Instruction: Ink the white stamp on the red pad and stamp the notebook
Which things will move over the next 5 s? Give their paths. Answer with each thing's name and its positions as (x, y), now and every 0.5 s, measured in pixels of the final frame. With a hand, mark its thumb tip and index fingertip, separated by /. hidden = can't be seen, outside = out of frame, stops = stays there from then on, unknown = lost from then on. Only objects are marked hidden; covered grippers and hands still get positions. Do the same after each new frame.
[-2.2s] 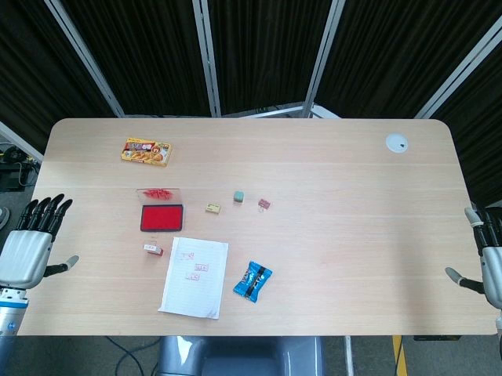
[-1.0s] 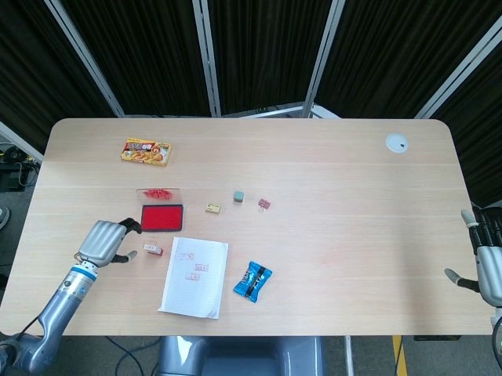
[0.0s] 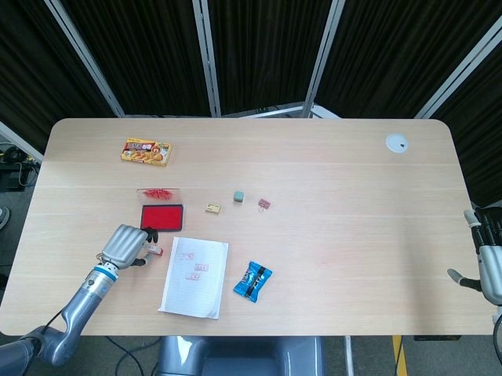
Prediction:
white stamp with red base: (153, 250) (153, 249) (154, 248) (153, 235) (152, 217) (152, 215) (153, 217) (153, 219) (162, 228) (178, 241) (180, 287)
left robot hand: (151, 254)/(155, 241) (152, 252)/(154, 243) (152, 251)/(154, 244) (153, 238)/(153, 231) (153, 220)/(152, 212) (153, 218)/(151, 210) (153, 220)/(152, 211) (154, 222)/(152, 213) (162, 231)/(162, 222) (176, 245)/(177, 236) (178, 291)/(182, 283)

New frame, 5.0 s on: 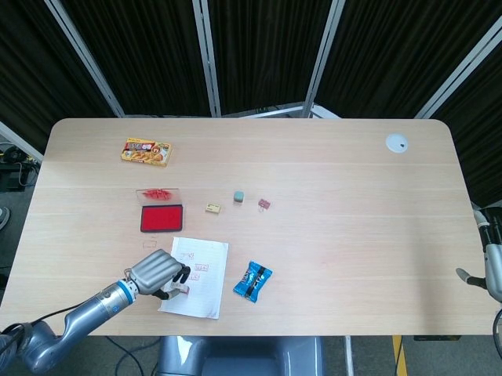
white stamp with red base: (180, 287) (186, 291) (187, 295) (185, 297) (185, 300) (187, 297) (176, 269) (151, 251) stops
left robot hand: (178, 291)/(182, 283) (184, 295)/(188, 287) (186, 299)/(189, 292) (185, 302)/(188, 295) (184, 304)/(187, 297) (185, 301)/(188, 294) (173, 273)/(176, 265) (150, 255)/(151, 246) stops

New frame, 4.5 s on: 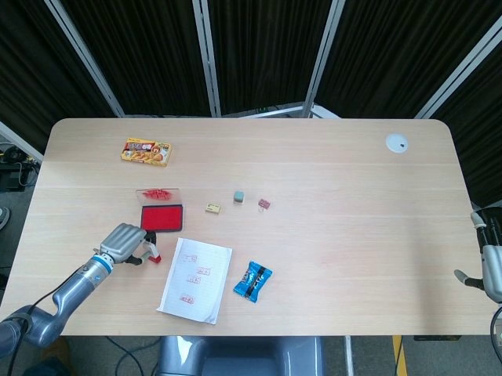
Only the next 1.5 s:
left robot hand: (151, 253)/(154, 244) (151, 256)/(154, 244) (147, 261)/(154, 250) (140, 259)/(149, 228)

